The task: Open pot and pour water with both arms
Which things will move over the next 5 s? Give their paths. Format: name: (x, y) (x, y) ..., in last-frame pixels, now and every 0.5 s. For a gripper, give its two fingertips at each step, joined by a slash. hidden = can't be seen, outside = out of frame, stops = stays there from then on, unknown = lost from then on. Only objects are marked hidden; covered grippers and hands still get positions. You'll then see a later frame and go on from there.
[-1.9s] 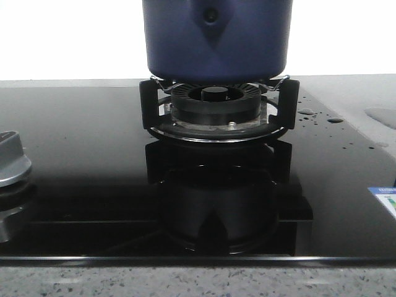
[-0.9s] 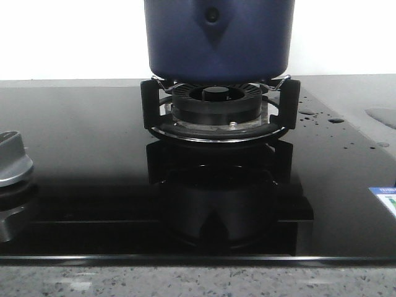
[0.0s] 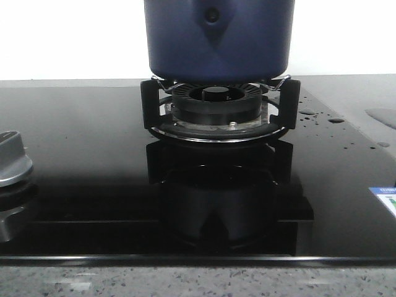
light blue cup: hidden hidden hidden hidden (380, 75) (374, 63) (375, 38) (376, 12) hidden hidden hidden
right gripper: outside outside outside outside (367, 74)/(379, 67) (354, 77)/(368, 69) outside outside outside outside outside

